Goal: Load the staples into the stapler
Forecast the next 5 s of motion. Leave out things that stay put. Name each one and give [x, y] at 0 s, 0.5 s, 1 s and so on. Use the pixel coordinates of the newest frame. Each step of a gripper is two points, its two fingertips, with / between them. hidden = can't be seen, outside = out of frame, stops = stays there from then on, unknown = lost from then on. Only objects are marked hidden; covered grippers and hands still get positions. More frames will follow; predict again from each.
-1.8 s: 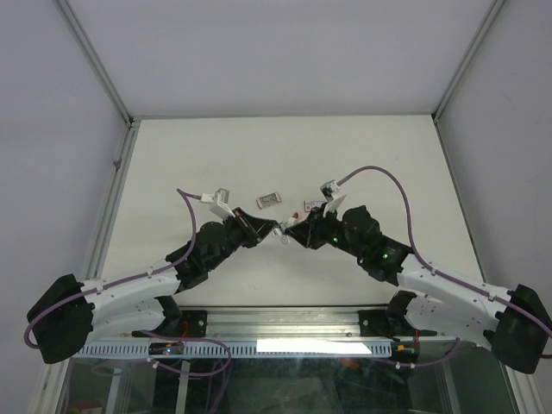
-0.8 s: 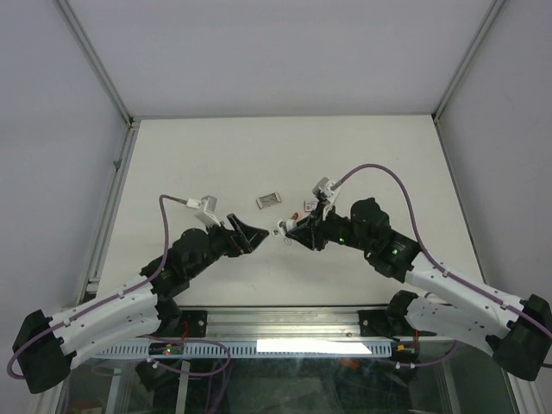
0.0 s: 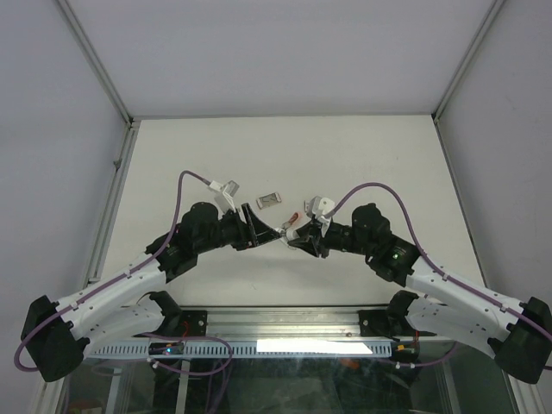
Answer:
white mini stapler: [287, 236] [286, 238] [286, 242] [286, 245] [284, 242] [277, 232] [270, 227] [269, 226] [268, 225] [280, 221] [296, 241]
robot's left gripper: [269, 236]/[279, 234] [271, 239]/[277, 237] [274, 242]/[276, 241] [272, 243]/[272, 243] [266, 239]/[267, 239] [258, 231]/[258, 230] [252, 227]/[252, 227] [251, 227]/[251, 226] [251, 225]/[251, 225] [245, 226]/[252, 222] [237, 213]/[253, 209]
robot's right gripper: [289, 241]/[291, 235] [288, 243]/[289, 238] [288, 247]/[289, 241] [289, 247]/[290, 242] [294, 246]/[296, 241] [296, 248]/[310, 229] [288, 219]/[303, 217] [281, 223]/[292, 223] [282, 221]/[285, 221] [293, 216]/[296, 216] [306, 231]/[309, 230]

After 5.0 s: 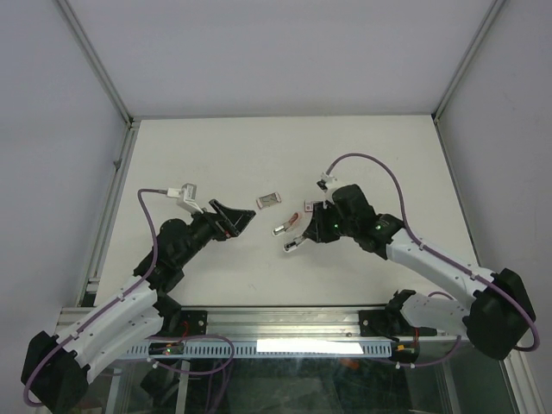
robot's left gripper: [236, 214]/[253, 210] [234, 216]/[251, 212] [234, 217]/[251, 213] [234, 217]/[252, 213] [234, 217]/[252, 213] [224, 211]/[245, 205] [208, 209]/[230, 205] stops
robot's right gripper: [306, 233]/[309, 232] [299, 237]/[303, 236] [297, 232]/[301, 231] [302, 233]/[305, 232] [300, 235]/[311, 232] [305, 217]/[323, 214] [277, 195]/[291, 191] [262, 198]/[272, 195] [262, 198]/[270, 195] [262, 198]/[268, 197] [259, 201]/[265, 200]

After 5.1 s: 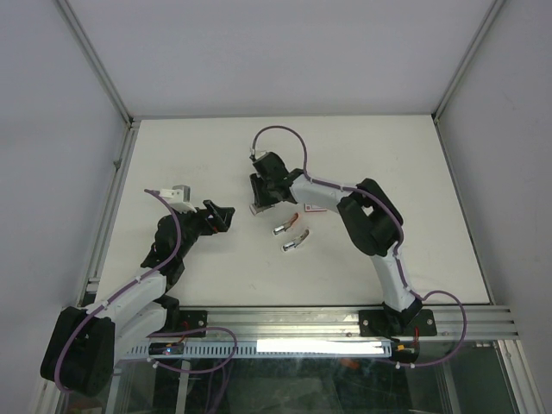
open tray of staples: [261, 206] [260, 208] [260, 210] [263, 213] [269, 222] [267, 224] [267, 224] [267, 224] [267, 222] [262, 220] [257, 219]
robot's left gripper: [209, 210]/[232, 208] [221, 212]/[243, 211] [240, 194]/[260, 192] [253, 203]/[271, 202] [263, 219]/[281, 219] [257, 218]/[277, 217] [257, 210]/[269, 210] [264, 212]/[270, 213] [268, 213]/[271, 214] [267, 211]/[268, 211] [245, 212]/[250, 212]
robot's right gripper: [257, 203]/[263, 201] [254, 210]/[263, 206] [266, 204]/[277, 202] [282, 200]/[292, 198] [287, 200]/[297, 198] [289, 201]/[299, 200] [292, 203]/[300, 202] [294, 204]/[302, 203] [296, 204]/[304, 203] stops

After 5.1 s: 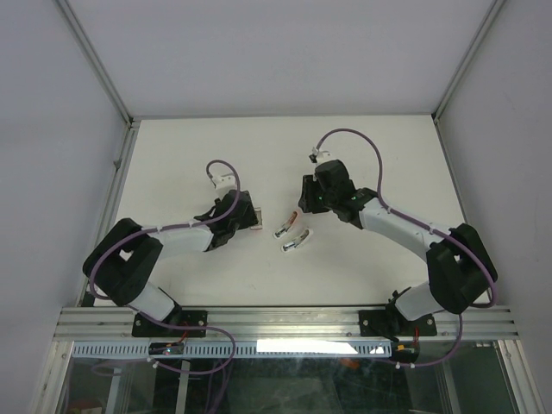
open tray of staples: [256, 218] hidden [254, 216] [255, 216] [259, 216] [264, 217] [262, 218] [262, 218] [263, 218] [264, 217] [267, 214]
robot's left gripper: [240, 217]/[254, 213] [249, 225]/[267, 220] [247, 224]/[265, 218] [232, 217]/[250, 211] [244, 219]/[260, 213] [252, 204]/[268, 200] [234, 208]/[253, 204] [239, 209]/[257, 206] [241, 210]/[259, 207] stops
robot's right gripper: [300, 203]/[308, 202] [300, 203]/[308, 203] [290, 203]/[298, 201] [261, 208]/[265, 204] [262, 210]/[267, 206] [267, 211]/[272, 207] [263, 213]/[270, 211] [259, 217]/[267, 216] [261, 219]/[268, 218] [262, 219]/[269, 217] [268, 215]/[271, 214]

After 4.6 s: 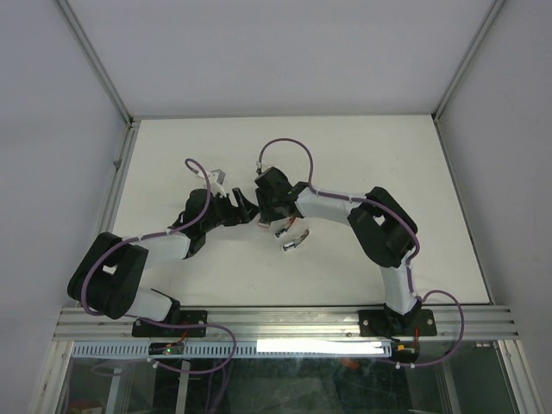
open tray of staples: [265, 216] [268, 213] hidden [275, 210] stops
robot's left gripper: [242, 210]/[259, 208] [246, 213]/[261, 212] [262, 218]/[269, 218] [259, 218]/[267, 218] [256, 217]/[267, 216] [255, 216]/[266, 215] [255, 216]/[266, 215] [255, 216]/[267, 216] [262, 220]/[277, 221] [276, 227]/[290, 229] [287, 237]/[301, 239]
robot's right gripper: [263, 218]/[270, 216] [269, 215]/[271, 214] [272, 213]/[274, 213] [276, 212]/[279, 211] [274, 211]/[280, 210] [275, 214]/[281, 212] [276, 215]/[280, 214] [275, 213]/[278, 212] [277, 198]/[279, 198] [299, 202]/[302, 202] [306, 206]/[308, 206]

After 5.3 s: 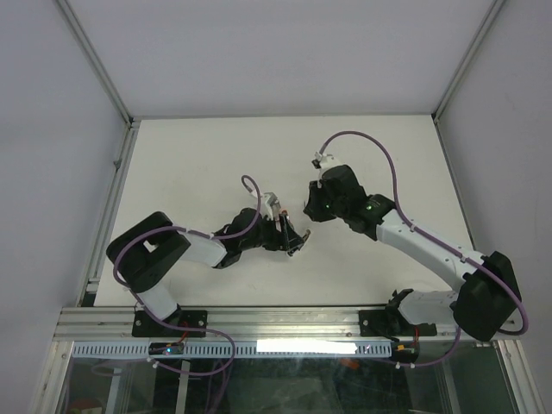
robot's left gripper: [288, 238]/[302, 239] [248, 203]/[267, 202] [232, 209]/[253, 209] stops
robot's right gripper: [307, 210]/[309, 209] [300, 219]/[303, 218] [288, 223]/[290, 222] [291, 229]/[293, 228] [293, 229]/[295, 228] [293, 229]/[295, 228] [292, 229]/[295, 228] [293, 230]/[295, 229] [291, 230]/[296, 227] [282, 214]/[290, 211] [263, 203]/[271, 199]

